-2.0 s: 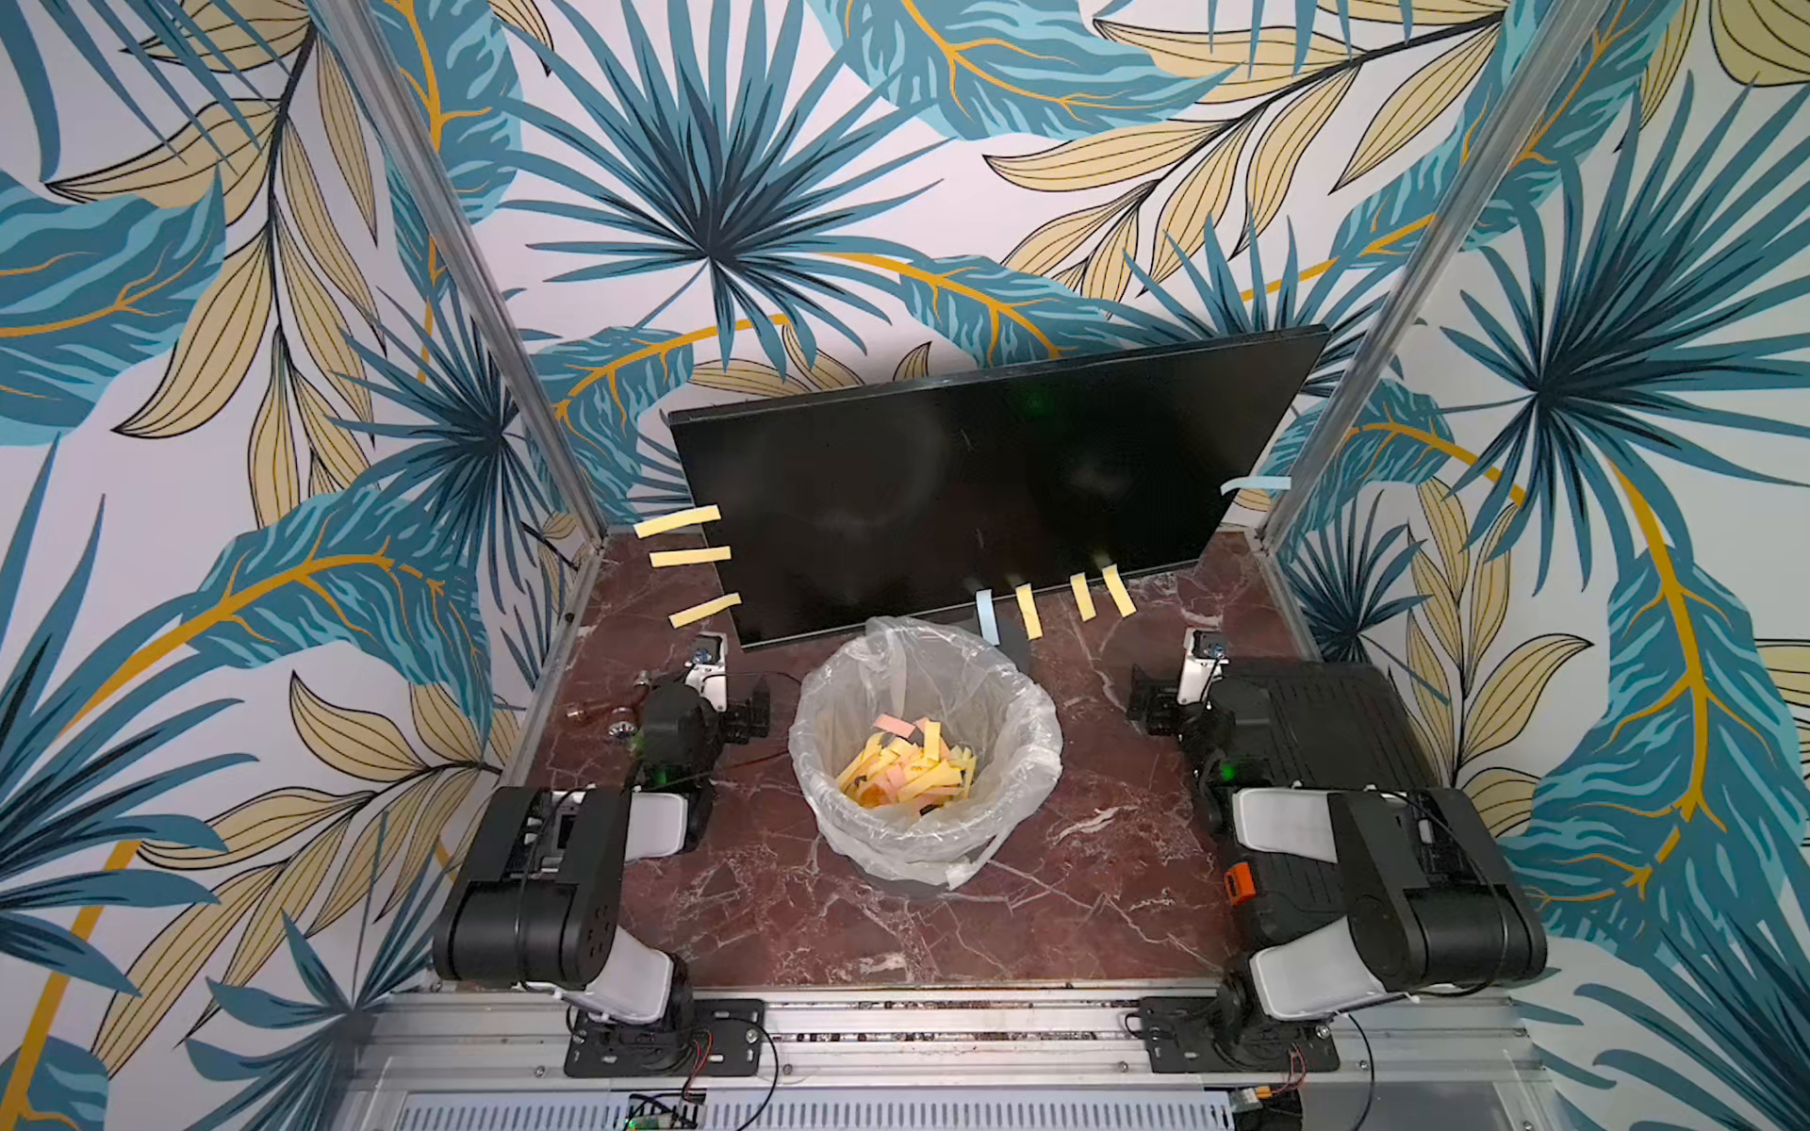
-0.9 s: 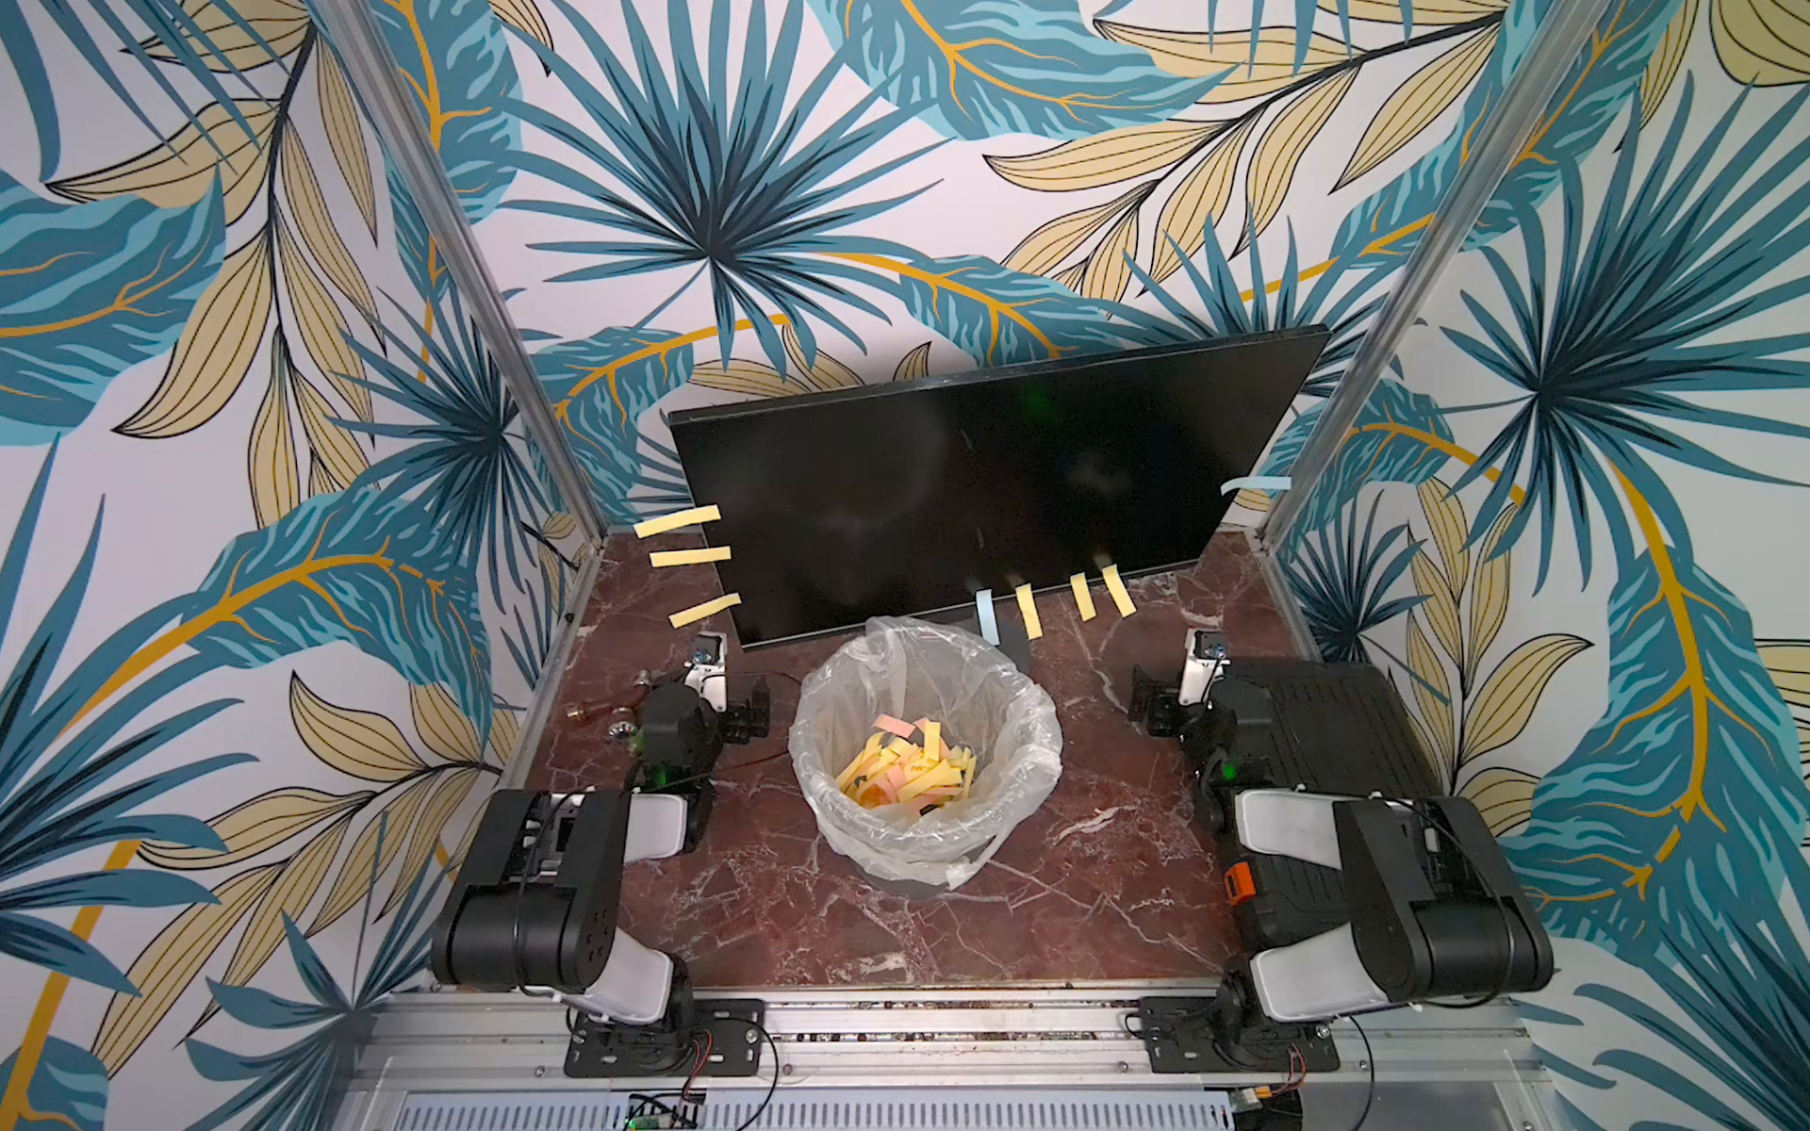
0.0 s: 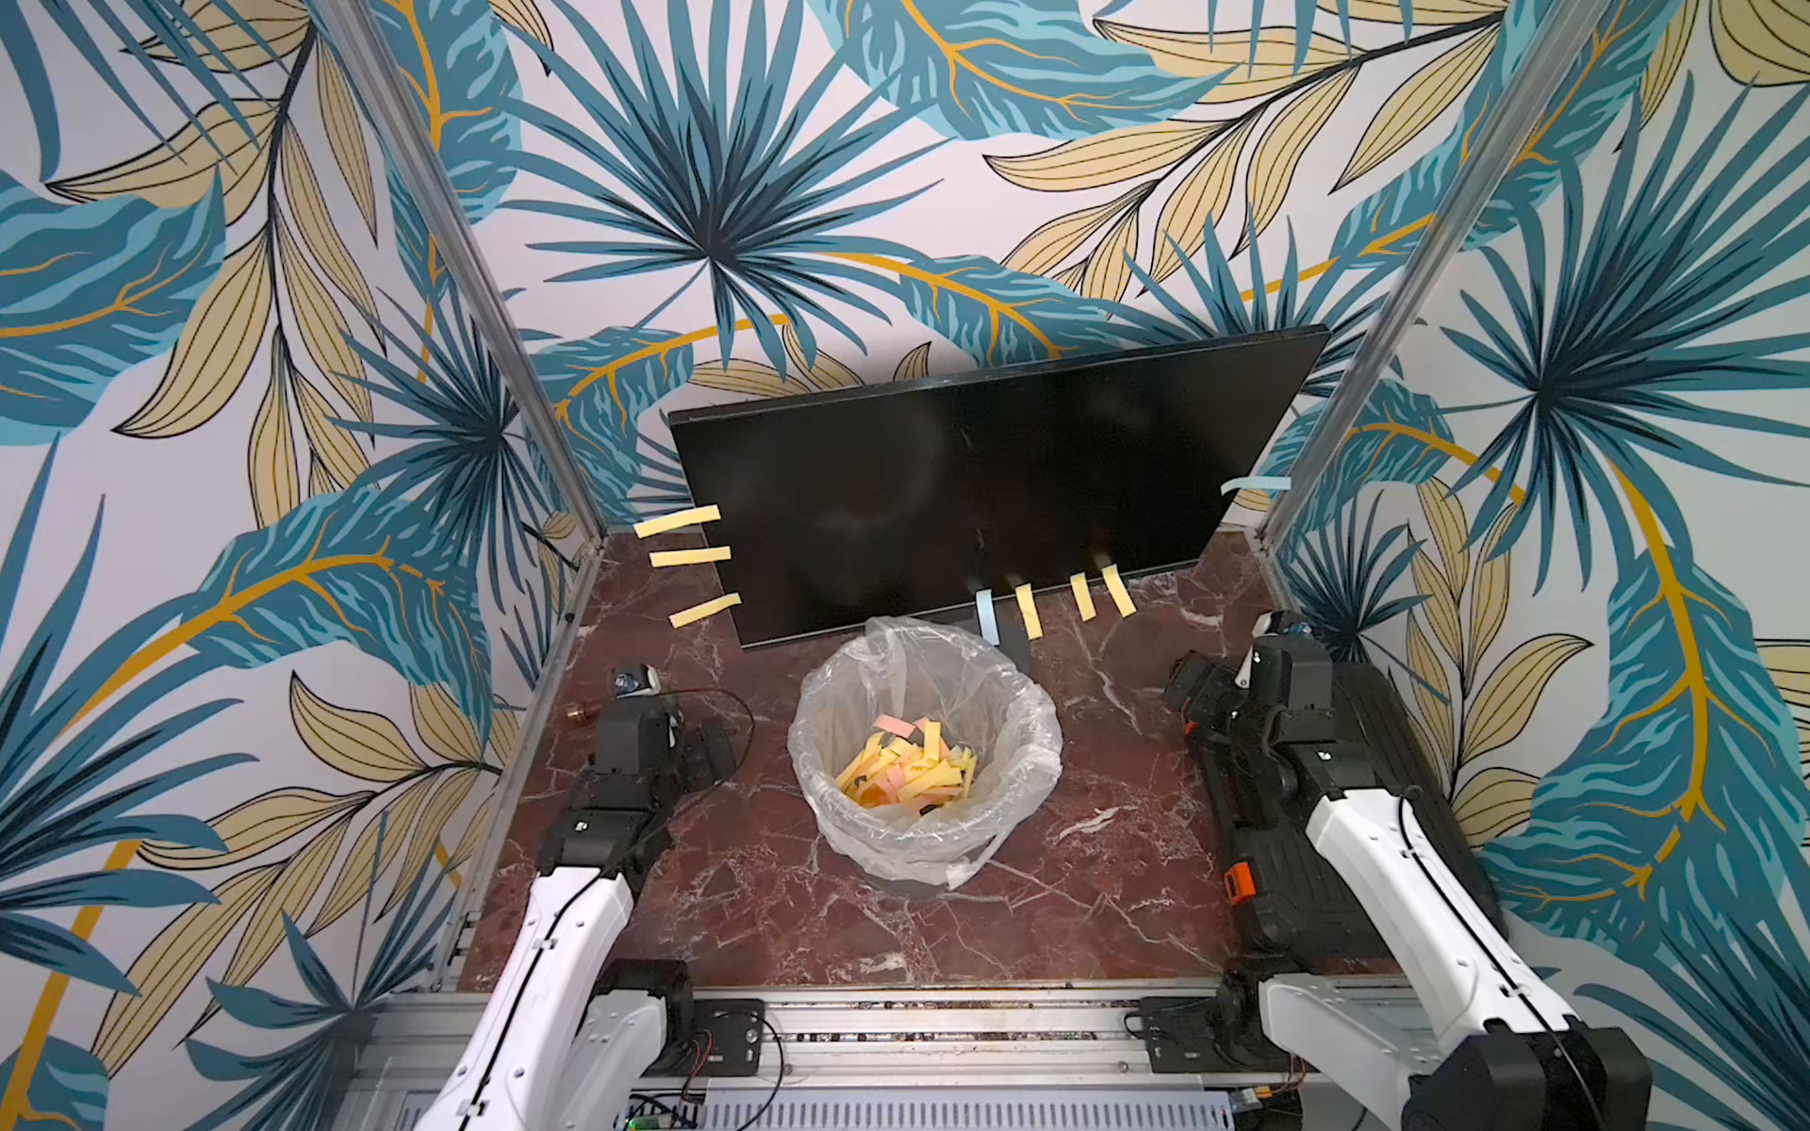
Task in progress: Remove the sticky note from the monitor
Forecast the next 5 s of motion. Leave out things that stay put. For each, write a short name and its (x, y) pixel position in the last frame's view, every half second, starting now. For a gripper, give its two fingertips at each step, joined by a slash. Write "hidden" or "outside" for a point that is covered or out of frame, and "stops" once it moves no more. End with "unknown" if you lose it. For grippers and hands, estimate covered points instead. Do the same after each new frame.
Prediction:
yellow sticky note: (704, 608) (704, 608) (704, 608) (704, 608) (704, 608) (704, 608) (704, 608) (704, 608) (704, 609) (706, 622) (737, 665)
robot's left gripper: (642, 749)/(718, 728) (622, 771)/(694, 729) (647, 690)/(719, 668) (643, 656)/(719, 649) (634, 636)/(696, 626) (656, 617)/(709, 612) (672, 615)/(715, 610) (684, 616)/(709, 613) (696, 612)/(697, 612) (694, 622)/(695, 622) (730, 670)/(731, 670)
robot's right gripper: (1176, 664)/(1243, 696) (1161, 656)/(1216, 686) (1110, 640)/(1148, 655) (1004, 672)/(1046, 670) (929, 697)/(977, 684) (914, 695)/(964, 682) (903, 692)/(953, 680) (903, 692)/(953, 678) (905, 690)/(956, 677) (907, 687)/(958, 674) (917, 679)/(972, 663)

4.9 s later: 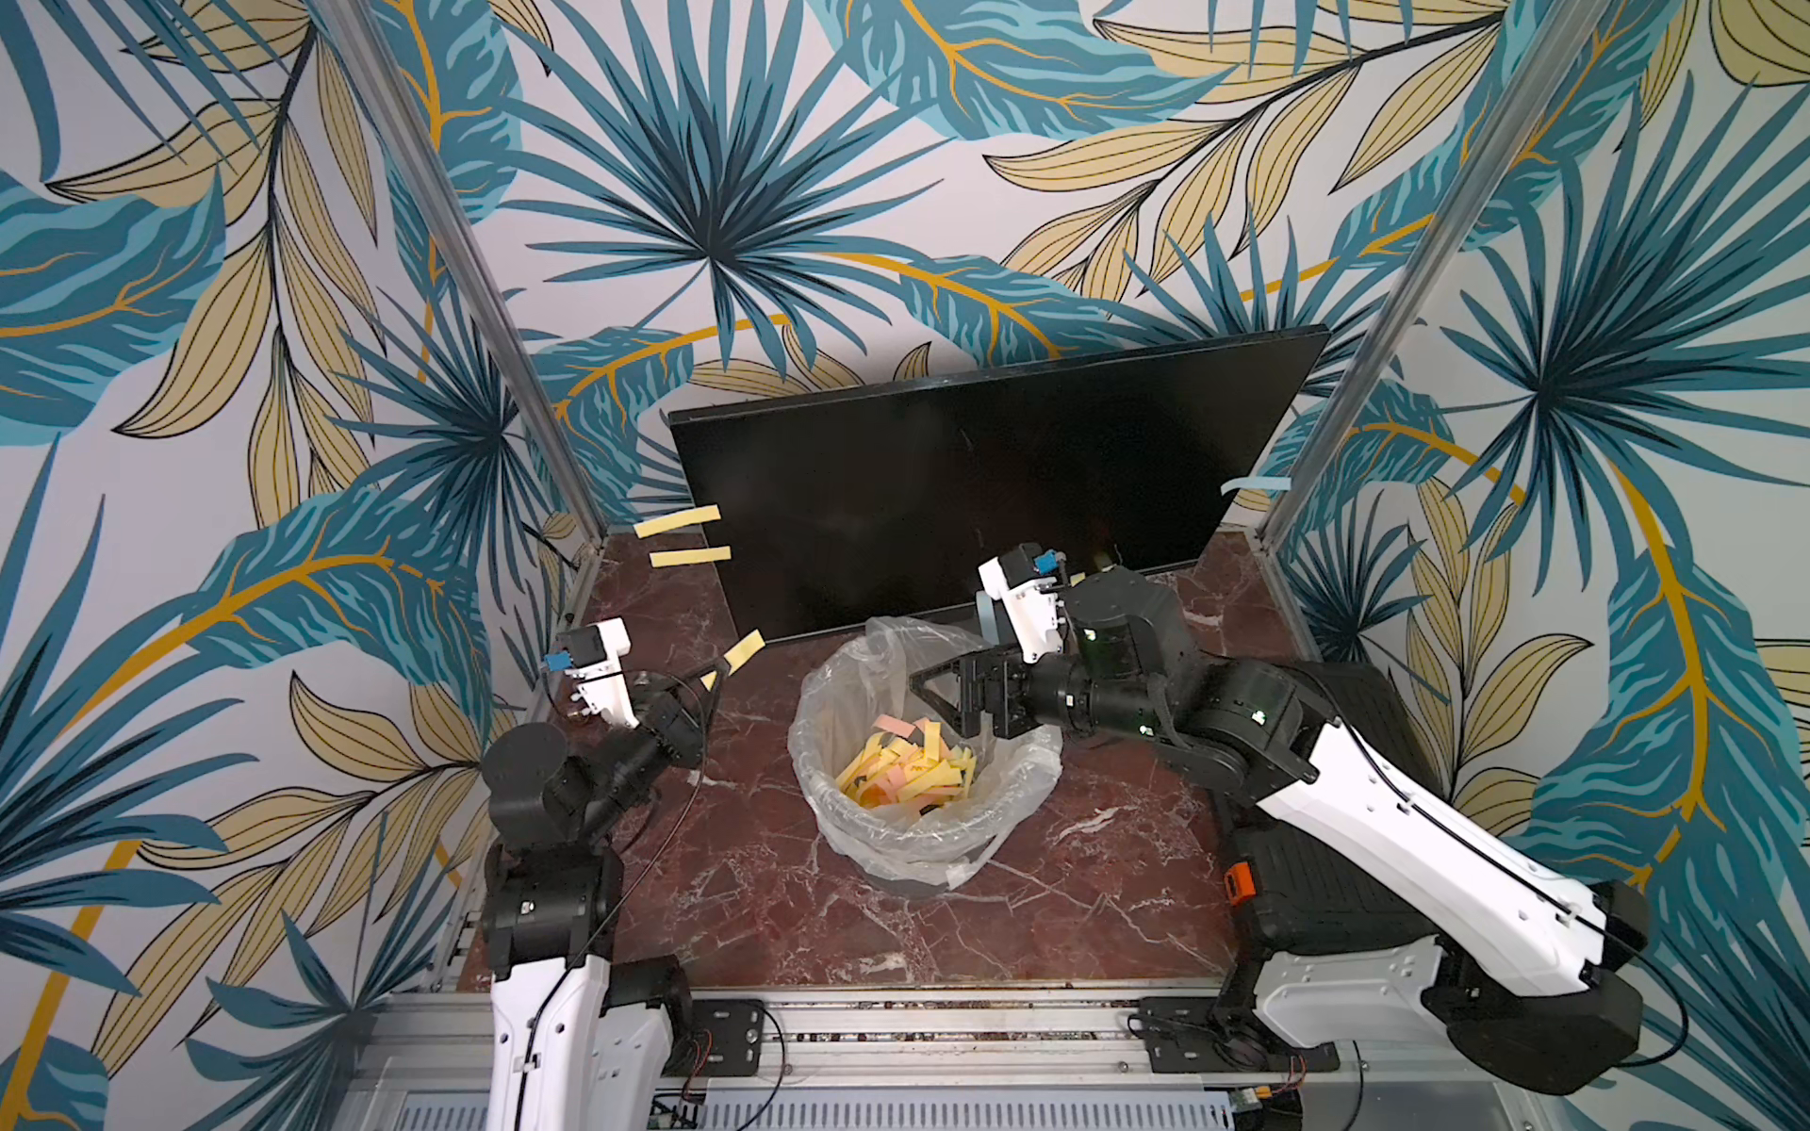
yellow sticky note: (733, 659) (780, 697) (873, 724) (922, 747) stops
robot's left gripper: (724, 662)/(726, 662) (761, 699)/(762, 699) (896, 707)/(897, 708) (864, 683)/(906, 699) (716, 680)/(798, 693) (592, 705)/(687, 700) (602, 651)/(695, 631) (621, 595)/(685, 580) (655, 581)/(703, 574) (661, 555)/(697, 551) (677, 557)/(686, 556)
robot's right gripper: (913, 682)/(968, 666) (931, 662)/(992, 649) (948, 662)/(1013, 649) (960, 663)/(1026, 650) (950, 665)/(1014, 650) (900, 657)/(957, 640) (886, 660)/(940, 643) stops

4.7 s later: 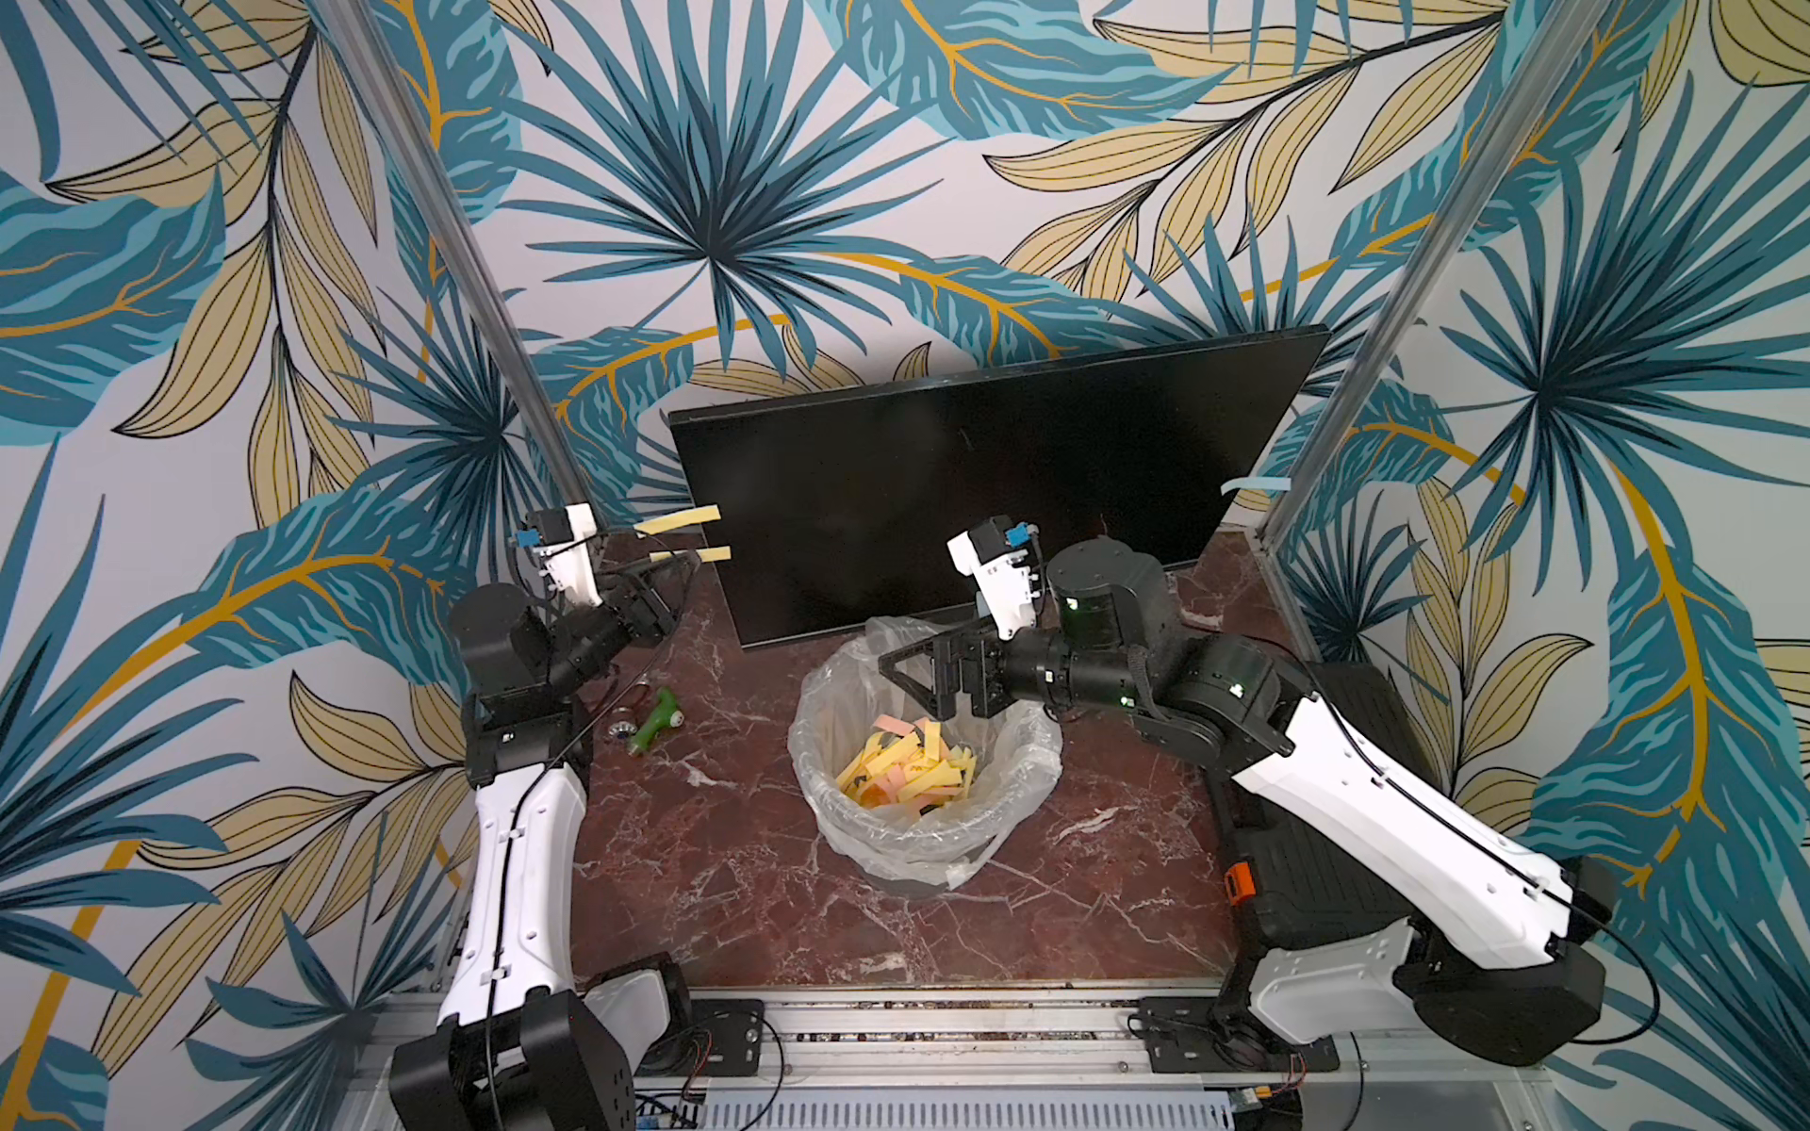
yellow sticky note: (690, 554) (693, 574) (724, 606) (834, 670) (895, 716) (921, 755) stops
robot's left gripper: (670, 558)/(694, 556) (681, 562)/(682, 562) (688, 609)/(689, 609) (824, 680)/(825, 680) (882, 716)/(884, 717) (842, 667)/(902, 694) (720, 650)/(801, 661) (655, 608)/(719, 595) (642, 563)/(696, 557) (635, 532)/(681, 526) (648, 520)/(677, 516)
robot's right gripper: (882, 664)/(938, 642) (883, 663)/(938, 641) (890, 660)/(945, 638) (900, 659)/(959, 638) (929, 659)/(990, 640) (932, 666)/(995, 648) (927, 668)/(988, 649) (920, 663)/(981, 643) (912, 667)/(974, 644) stops

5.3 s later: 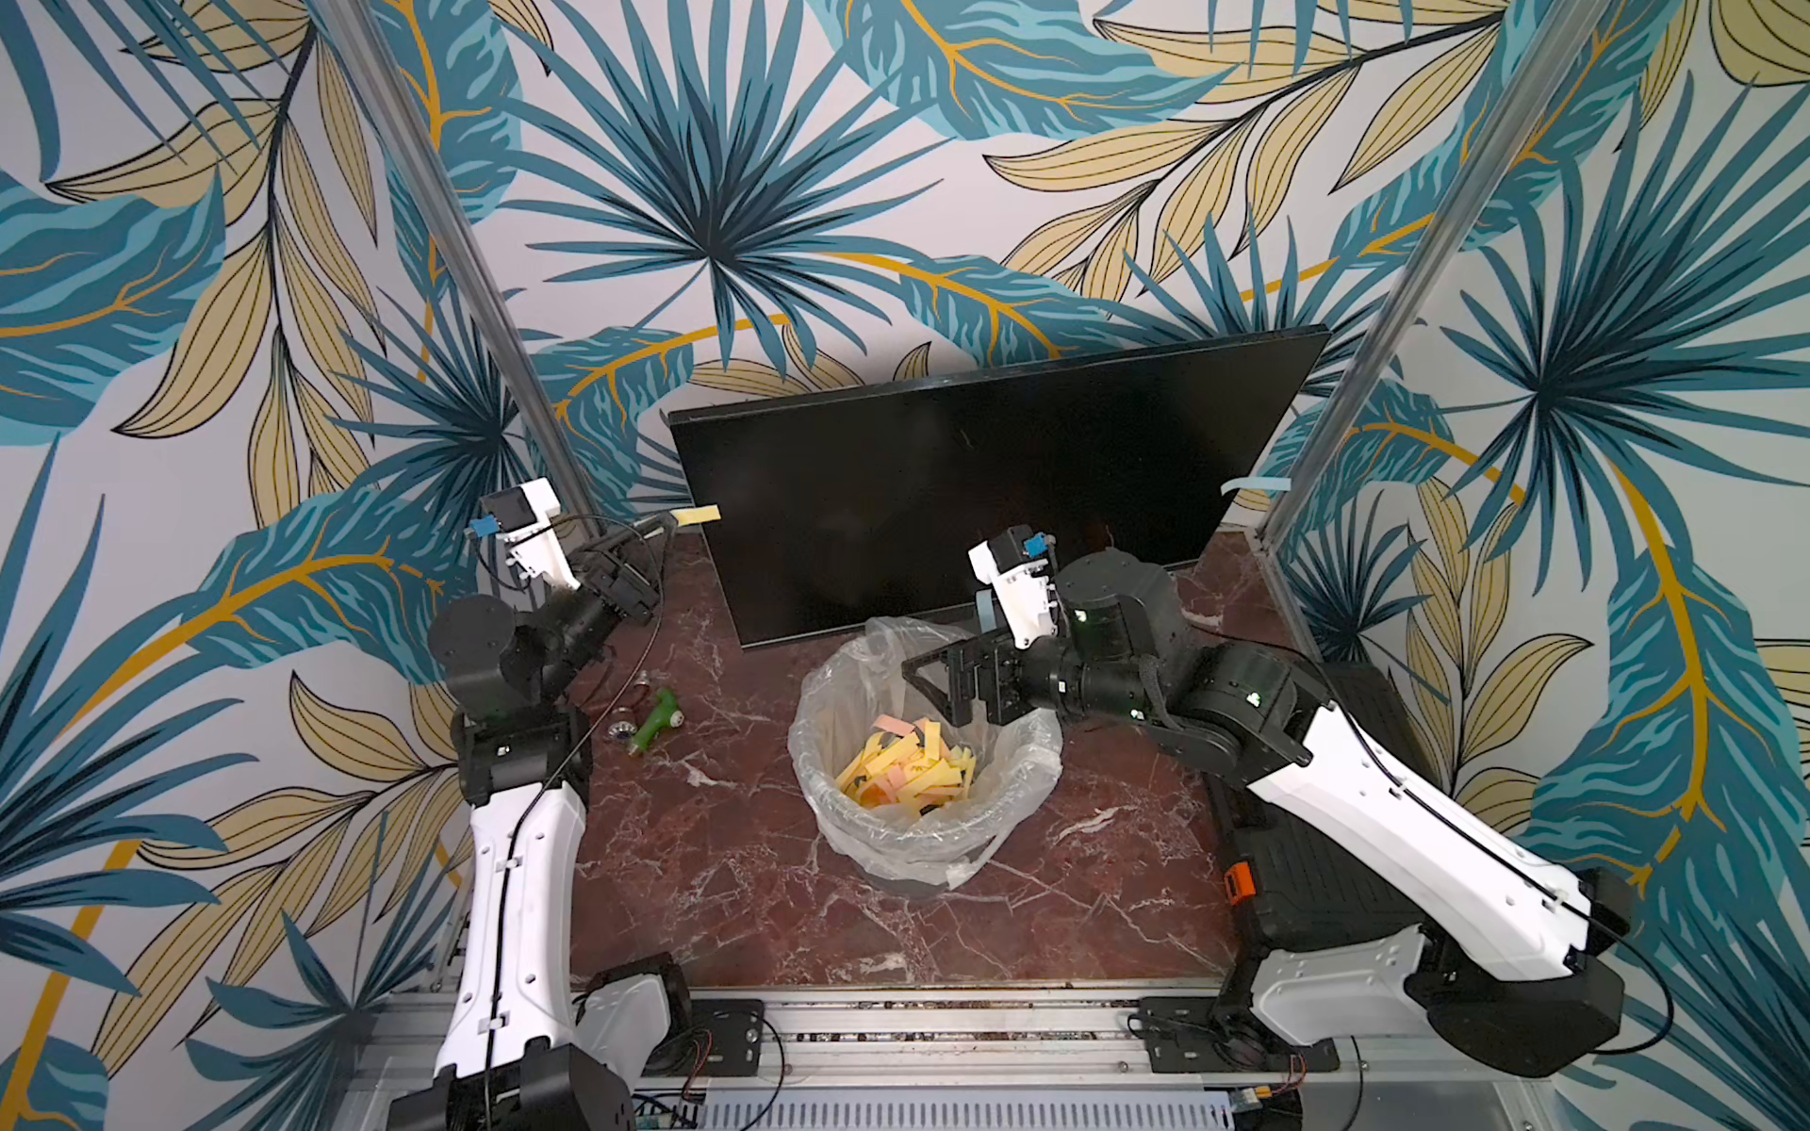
yellow sticky note: (676, 520) (678, 544) (743, 607) (867, 680) (933, 745) (945, 769) (945, 769) (942, 769) (905, 780) hidden hidden
bin with plastic liner: (925, 749) (925, 749) (925, 749) (925, 749) (925, 749) (925, 749) (925, 749) (920, 752) (885, 759) (843, 765) (817, 769)
robot's left gripper: (658, 519)/(670, 518) (662, 536)/(663, 536) (722, 602)/(723, 602) (859, 679)/(860, 680) (932, 711)/(944, 718) (891, 669)/(972, 718) (880, 649)/(966, 693) (884, 653)/(970, 692) stops
robot's right gripper: (906, 669)/(969, 646) (909, 667)/(972, 645) (930, 658)/(995, 641) (969, 651)/(1033, 646) (1023, 656)/(1083, 666) (1073, 714)/(1134, 734) (1065, 752)/(1131, 777) (1008, 738)/(1066, 760) (965, 741)/(1018, 761) (918, 735)/(972, 752) (909, 725)/(963, 741)

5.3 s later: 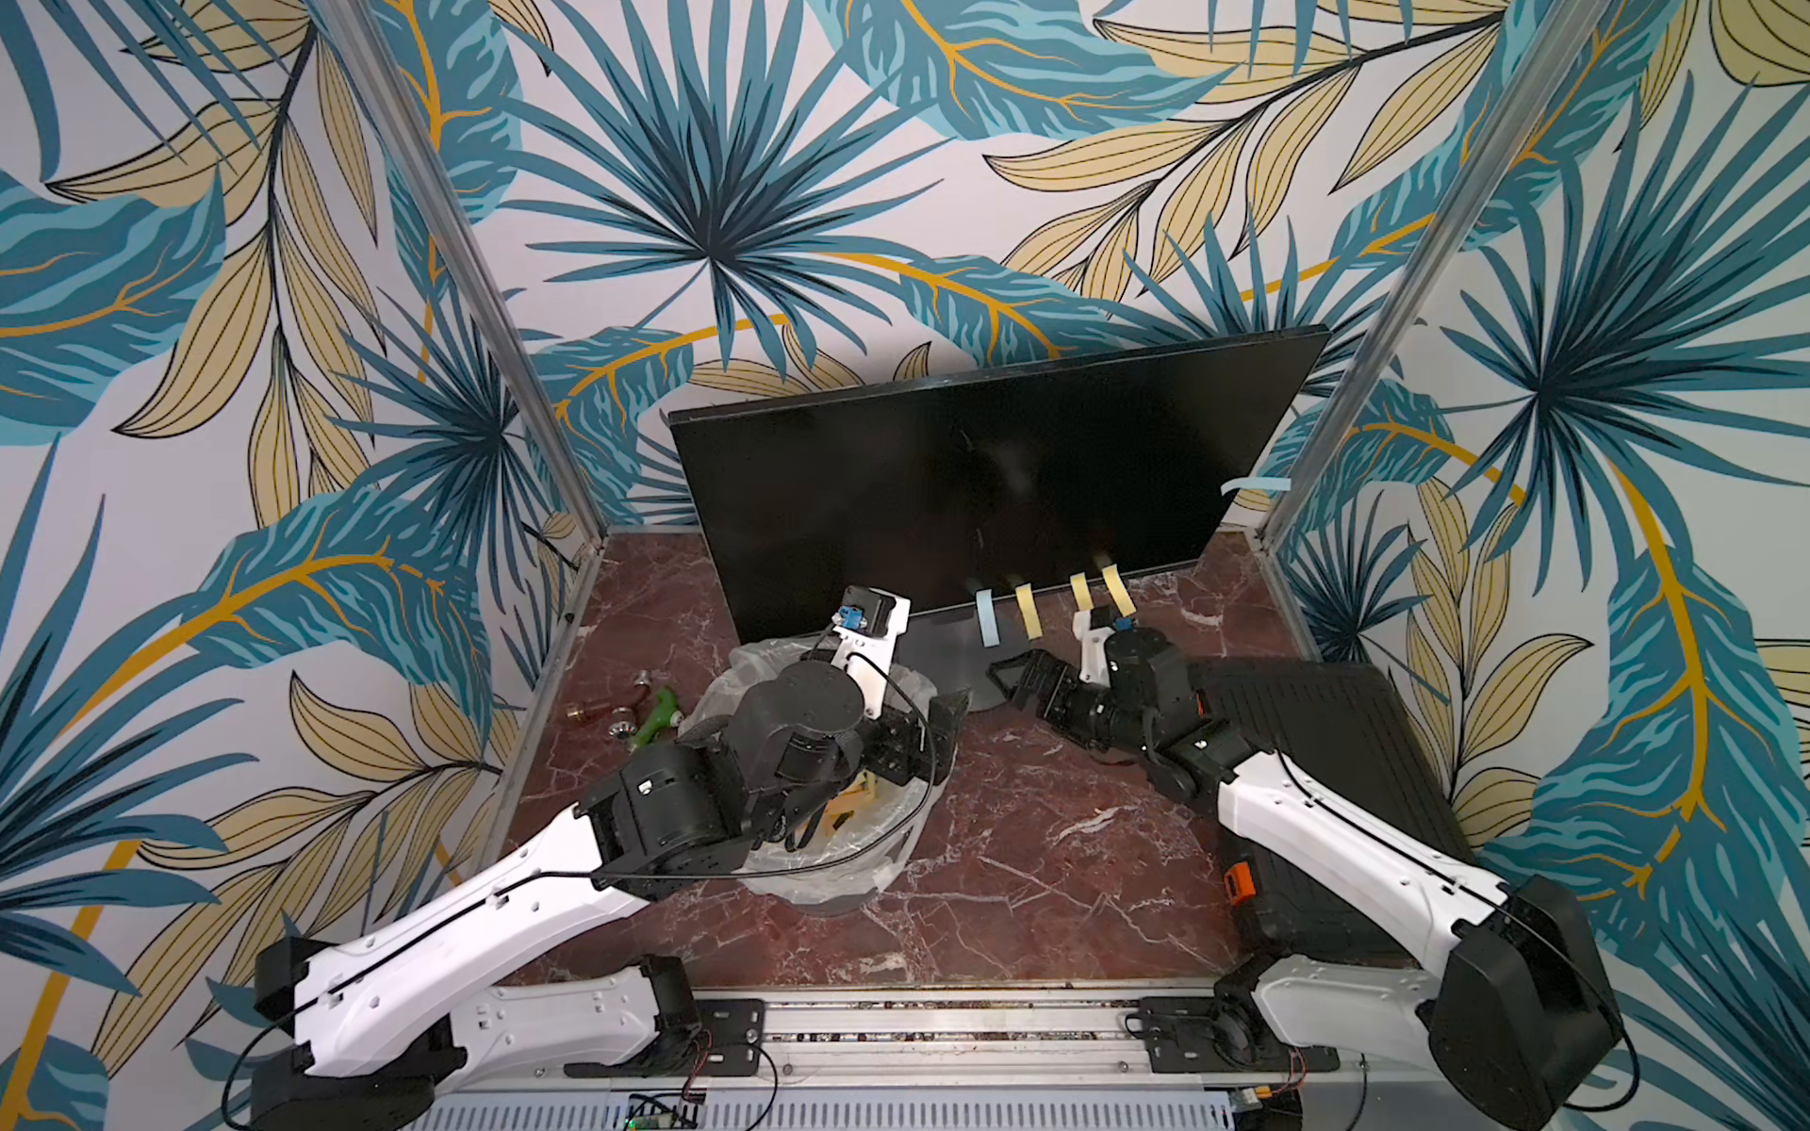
blue sticky note: (987, 616) (987, 616) (987, 616) (987, 616) (988, 618) (999, 622) (996, 640) (935, 678) (851, 724) (817, 758) hidden
robot's left gripper: (882, 661)/(968, 695) (878, 667)/(962, 701) (886, 669)/(967, 704) (886, 669)/(968, 705) (886, 669)/(968, 705) (881, 677)/(962, 711) (827, 672)/(911, 695) (754, 661)/(838, 653) (743, 654)/(825, 640) (755, 647)/(836, 637) (887, 637)/(973, 652)
robot's right gripper: (990, 671)/(1034, 699) (982, 636)/(1003, 660) (978, 634)/(998, 656) (971, 632)/(990, 654) (971, 614)/(980, 626) (988, 634)/(988, 634) (998, 660)/(998, 660) (927, 693)/(927, 693) (829, 736)/(857, 721) (863, 708)/(908, 684) (1007, 640)/(1047, 657)

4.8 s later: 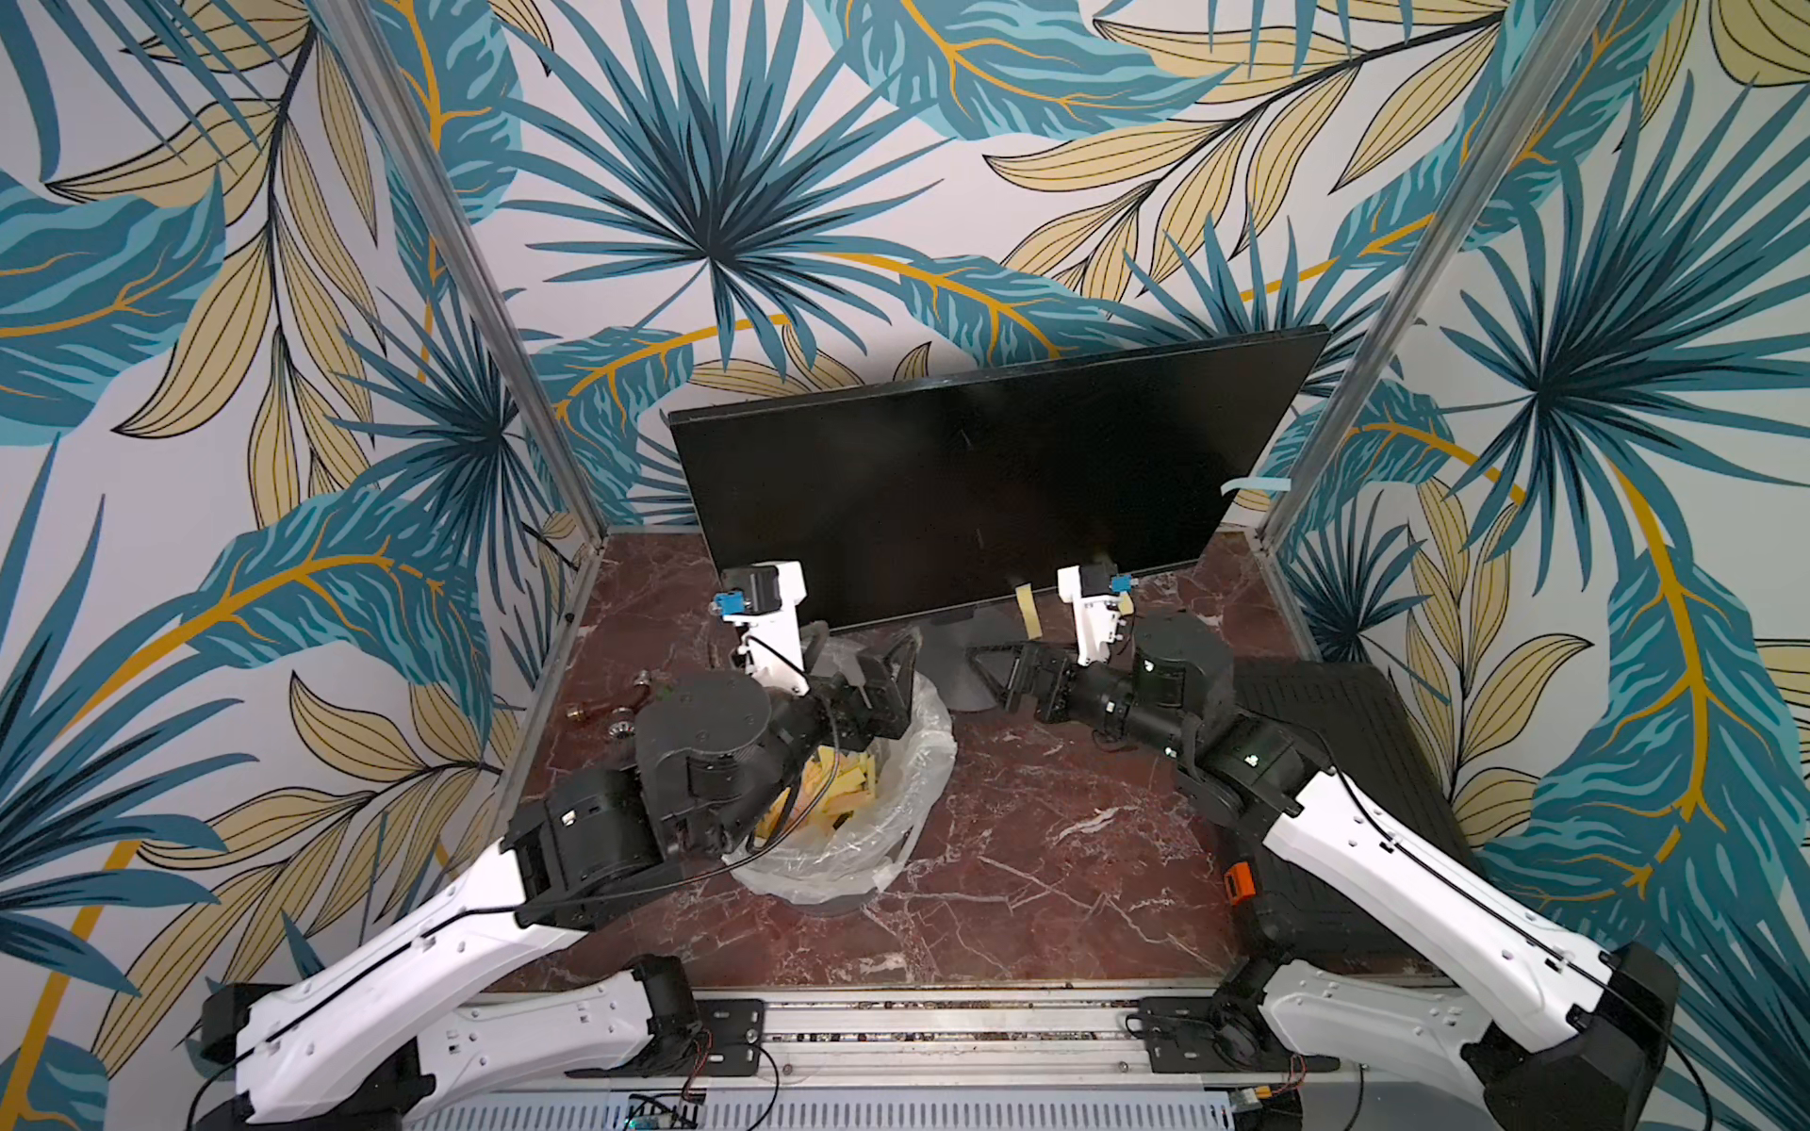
yellow sticky note: (1027, 611) (1027, 611) (1027, 611) (1027, 611) (1027, 611) (1032, 613) (1046, 627) (991, 644) (865, 724) (826, 756) (826, 758)
robot's left gripper: (829, 630)/(915, 635) (937, 648)/(1019, 671) (954, 650)/(1036, 676) (961, 653)/(1041, 680) (961, 653)/(1041, 680) (959, 654)/(1040, 679) (897, 655)/(976, 669) (810, 643)/(884, 639) (779, 627)/(843, 607) (780, 622)/(843, 602) (866, 621)/(933, 615)
robot's right gripper: (965, 652)/(1010, 652) (1033, 638)/(1062, 666) (1021, 630)/(1042, 659) (1011, 613)/(1027, 637) (1018, 604)/(1026, 619) (1025, 613)/(1025, 613) (1044, 626)/(1044, 626) (989, 650)/(989, 650) (857, 709)/(857, 709) (825, 714)/(859, 692) (956, 631)/(998, 627)

